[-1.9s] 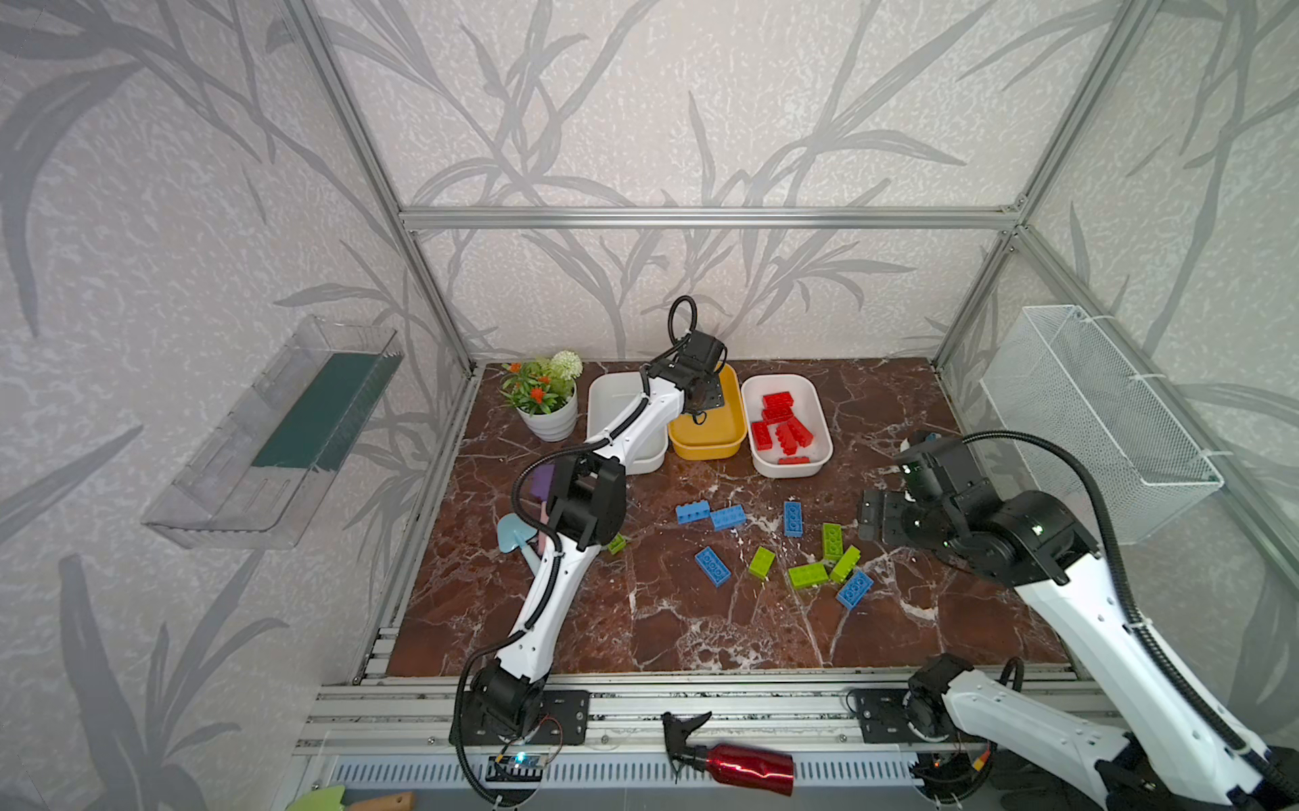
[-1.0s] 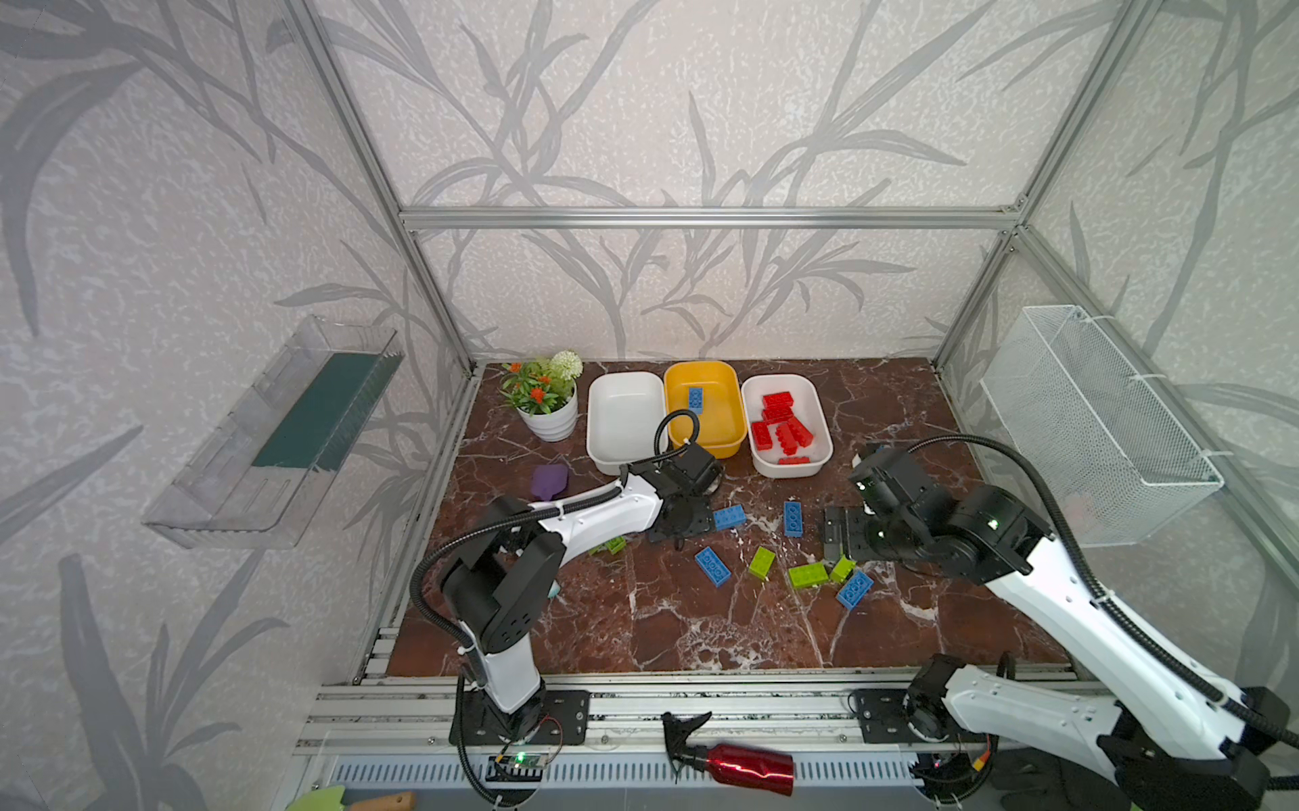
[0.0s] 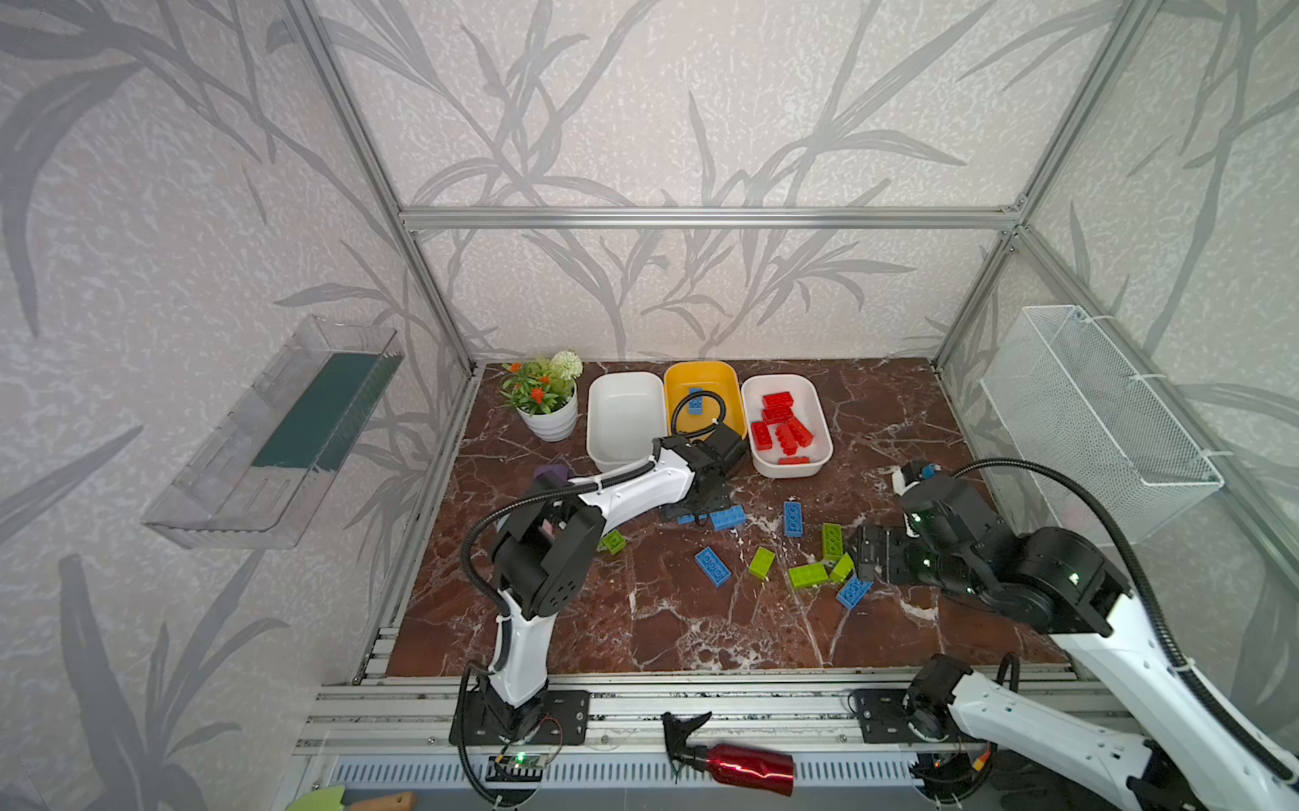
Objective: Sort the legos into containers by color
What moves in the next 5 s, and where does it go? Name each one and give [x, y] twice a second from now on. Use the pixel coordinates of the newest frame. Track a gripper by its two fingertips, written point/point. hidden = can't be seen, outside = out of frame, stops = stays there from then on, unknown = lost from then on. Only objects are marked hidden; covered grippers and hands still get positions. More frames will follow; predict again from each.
blue lego brick: [692, 513] hidden hidden hidden hidden [694, 416] hidden [694, 416] stops
robot's left gripper: [671, 510]/[712, 501] [673, 521]/[707, 514] [679, 507]/[709, 503] [700, 429]/[730, 425] [686, 411]/[714, 405] [681, 404]/[716, 393] [677, 432]/[714, 420] [685, 512]/[727, 504] [709, 523]/[750, 510] stops
robot's right gripper: [849, 545]/[911, 547] [850, 547]/[913, 544] [854, 548]/[917, 545] [843, 539]/[905, 537] [830, 504]/[891, 505] [809, 479]/[867, 480] [798, 496]/[857, 491] [822, 552]/[882, 544] [853, 565]/[915, 559] stops

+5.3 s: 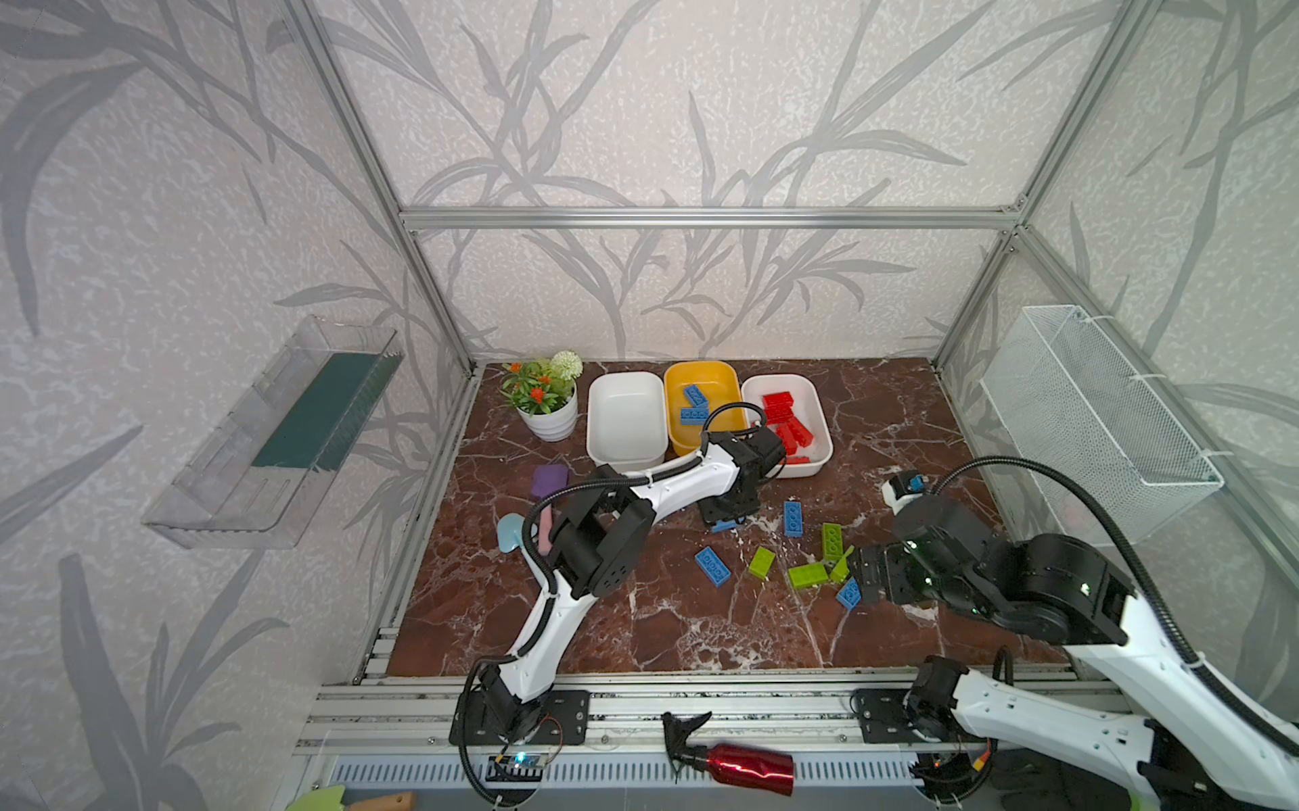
blue lego brick: [725, 521] hidden hidden hidden [725, 403] [725, 403] [725, 403] [725, 403] hidden [725, 403] [725, 403]
blue lego brick: [712, 566] [712, 566] [712, 566] [712, 566] [712, 566] [712, 566] hidden hidden hidden [698, 430] [698, 433]
robot's left gripper: [711, 519]/[738, 511] [702, 469]/[730, 462] [683, 394]/[709, 382] [678, 389]/[715, 370] [671, 465]/[716, 448] [683, 557]/[730, 538] [693, 580]/[728, 564] [703, 548]/[719, 543] [698, 418]/[712, 413] [684, 414]/[717, 398] [657, 421]/[698, 404]
robot's right gripper: [848, 562]/[911, 552] [819, 539]/[880, 527] [815, 511]/[877, 503] [813, 503]/[875, 497] [819, 521]/[879, 515] [850, 572]/[908, 564] [874, 591]/[933, 583] [862, 580]/[922, 573] [822, 542]/[880, 534] [829, 501]/[888, 503] [797, 494]/[843, 495]

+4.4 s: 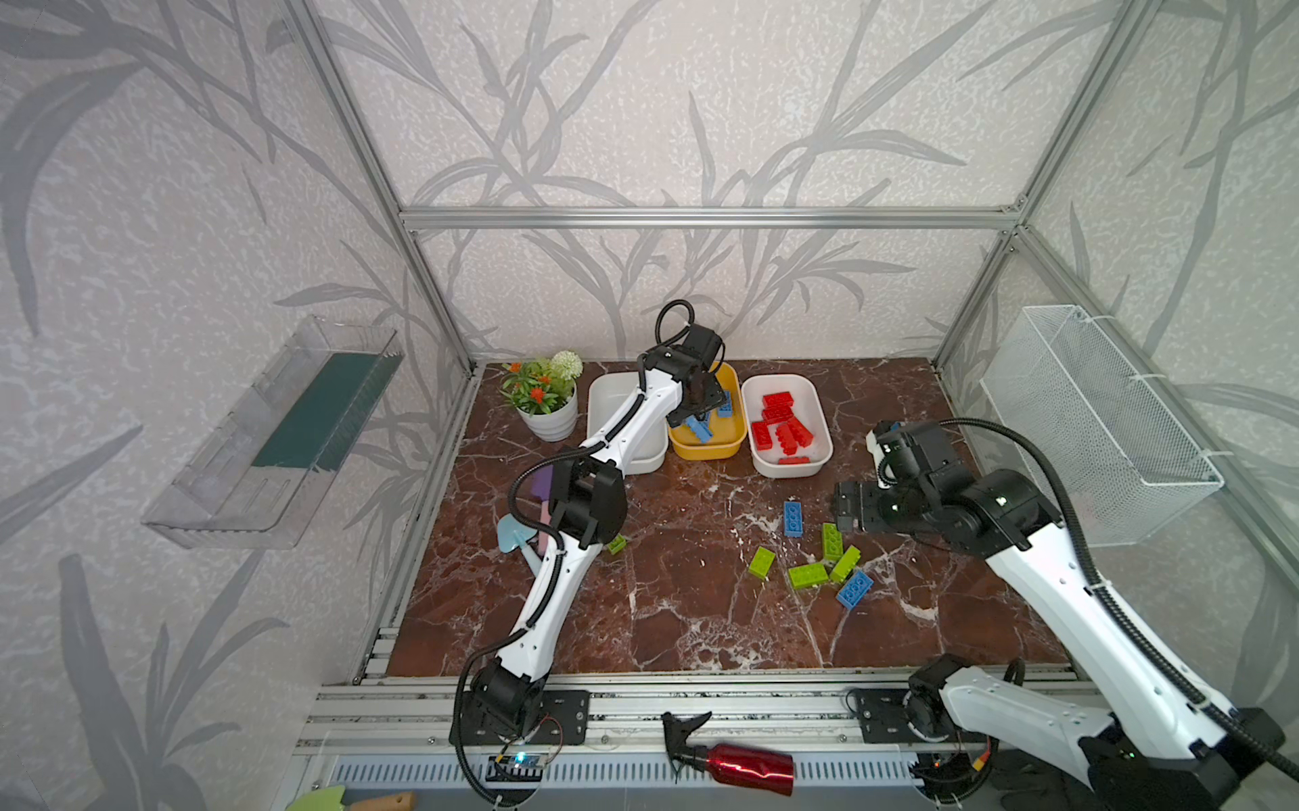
blue lego brick: [792, 517] [792, 517] [792, 517] hidden [787, 519] hidden hidden [725, 432] stops
robot's left gripper: [684, 416]/[716, 401] [670, 416]/[709, 400] [610, 450]/[658, 434] [575, 474]/[627, 460] [580, 479]/[631, 466] [591, 474]/[641, 461] [584, 469]/[635, 455] [580, 467]/[633, 456] [620, 464]/[669, 458] [671, 486]/[719, 490] [679, 480]/[727, 485]
robot's right gripper: [831, 506]/[890, 506] [800, 492]/[853, 493] [779, 523]/[818, 525] [776, 532]/[807, 533] [776, 530]/[793, 530] [696, 445]/[713, 443] [698, 427]/[718, 424] [699, 416]/[734, 412] [776, 491]/[814, 490] [828, 581]/[867, 589] [835, 589]/[868, 602]

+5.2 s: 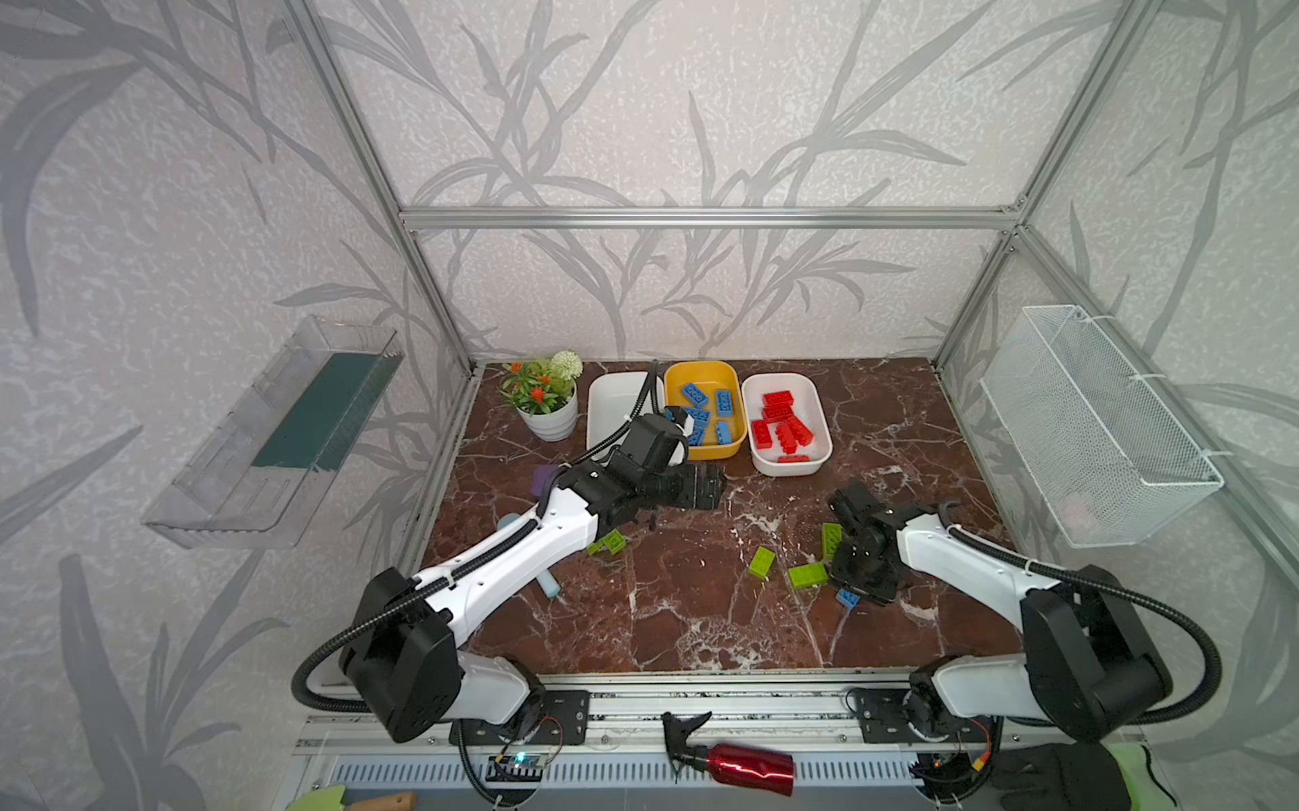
blue lego brick: [854, 588] [839, 537] [816, 484] [746, 428] [715, 419] [704, 422] stops
robot's left gripper: [678, 479]/[726, 485] [680, 472]/[728, 480] [664, 466]/[714, 471] [619, 467]/[670, 463] [577, 484]/[629, 473] [561, 507]/[610, 484] [572, 543]/[614, 512] [572, 549]/[614, 519] [574, 555]/[610, 527] [577, 557]/[599, 540] [576, 535]/[597, 521]
robot's right gripper: [838, 585]/[865, 597] [846, 569]/[864, 577] [802, 473]/[819, 479] [735, 426]/[750, 430] [693, 406]/[722, 411] [694, 404]/[734, 408] [724, 433]/[772, 430] [757, 471]/[807, 467] [773, 479]/[824, 475] [773, 483]/[822, 478] [778, 488]/[829, 484]

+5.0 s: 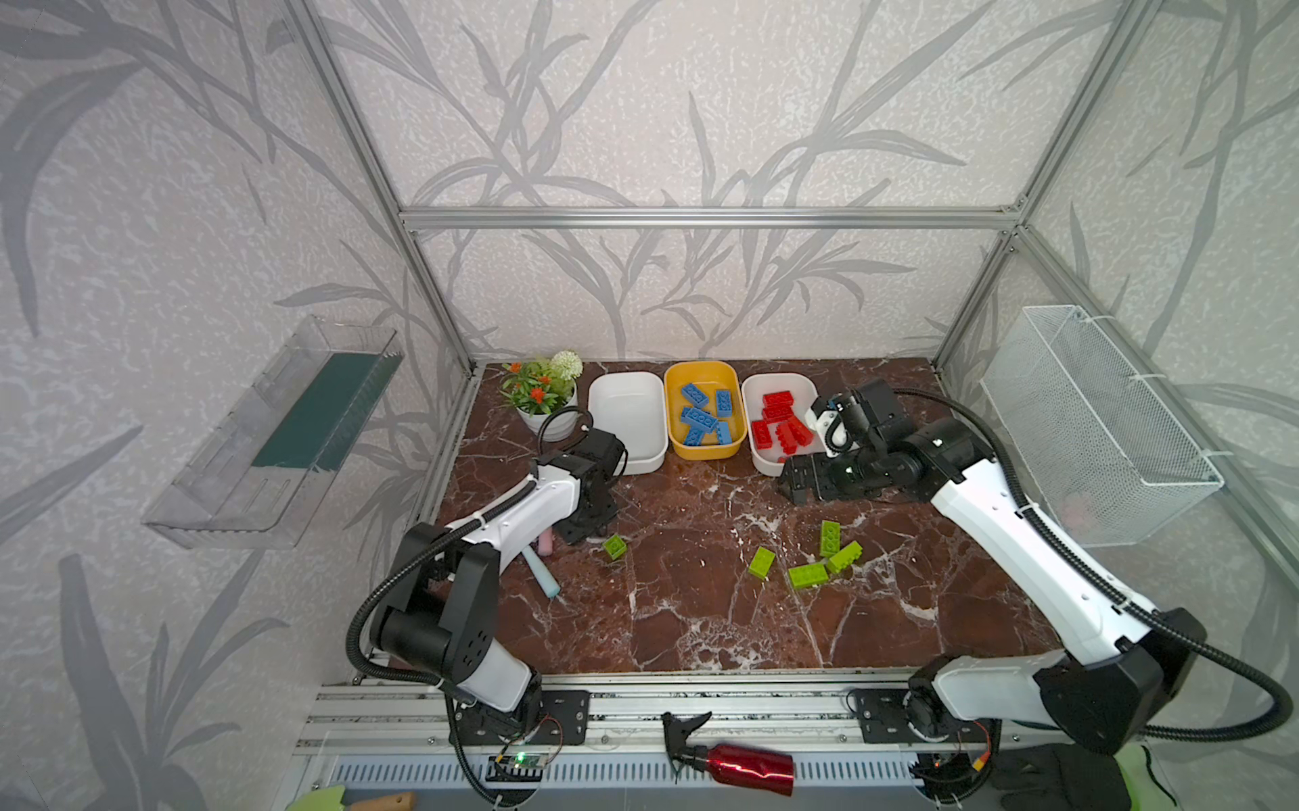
green lego brick: [615, 545] [615, 545] [615, 545] [615, 545] [615, 545] [615, 545] hidden hidden hidden hidden [635, 418]
robot's left gripper: [576, 535]/[597, 521] [598, 453]/[619, 443] [611, 417]/[631, 410] [608, 420]/[643, 408] [585, 492]/[624, 474] [576, 563]/[616, 540] [588, 562]/[627, 540] [598, 562]/[632, 543] [606, 553]/[620, 546] [629, 460]/[643, 455] [621, 412]/[654, 397]
robot's right gripper: [778, 488]/[829, 484] [786, 486]/[838, 484] [798, 480]/[853, 482] [804, 481]/[860, 486] [807, 498]/[862, 501] [813, 529]/[866, 529] [824, 538]/[878, 538] [819, 536]/[874, 537] [805, 525]/[860, 525] [792, 496]/[845, 494] [805, 467]/[859, 470]

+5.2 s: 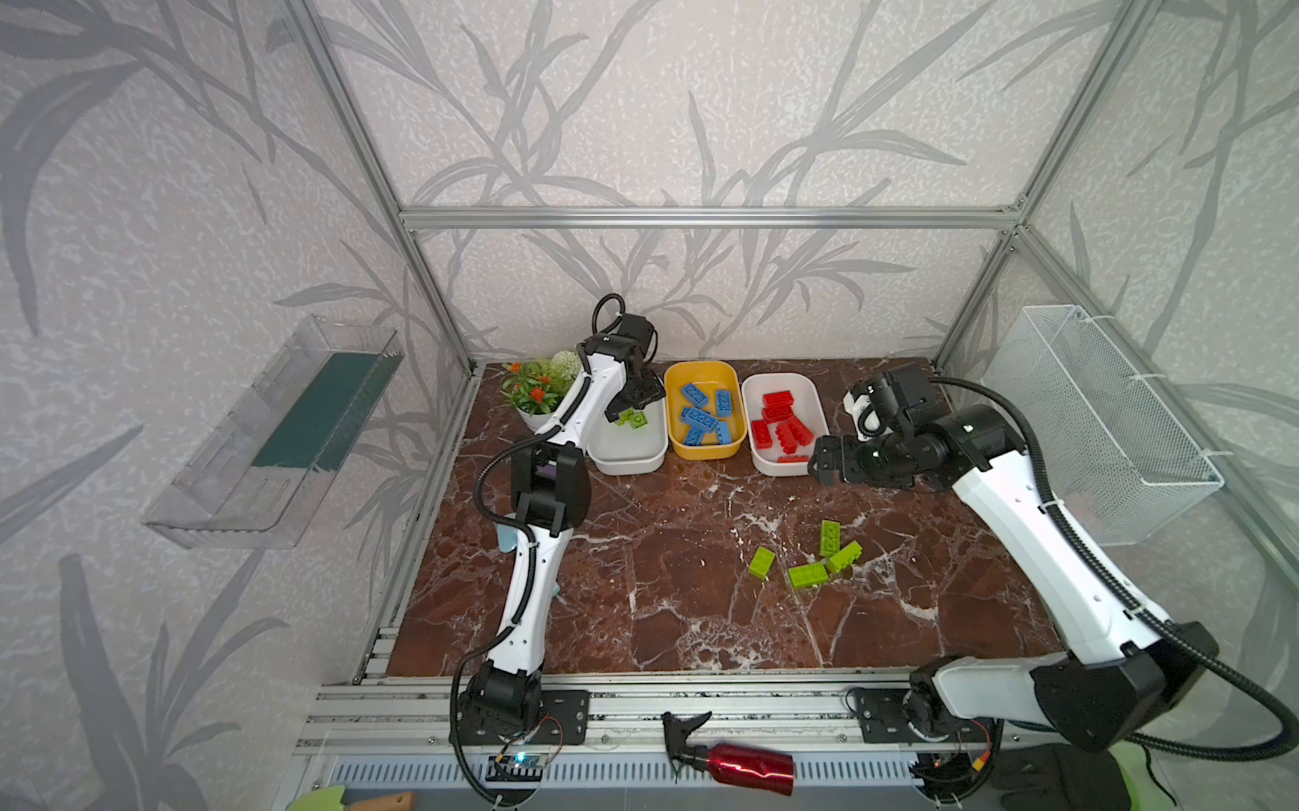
green lego brick: [761, 562] [761, 562] [761, 562] hidden hidden hidden hidden [649, 420] stops
robot's left gripper: [622, 415]/[655, 399] [658, 451]/[699, 447] [730, 525]/[769, 538] [747, 560]/[779, 575] [754, 565]/[767, 571] [688, 468]/[703, 469] [640, 419]/[653, 418] [625, 420]/[661, 415] [695, 456]/[735, 467] [747, 539]/[785, 565] [780, 563]/[814, 595]
robot's right gripper: [810, 468]/[865, 472] [835, 504]/[891, 507] [871, 573]/[928, 578] [902, 612]/[963, 621] [901, 607]/[964, 617] [853, 542]/[911, 548] [819, 485]/[874, 490] [811, 468]/[865, 473] [836, 507]/[892, 515] [884, 586]/[944, 600] [900, 607]/[962, 623]

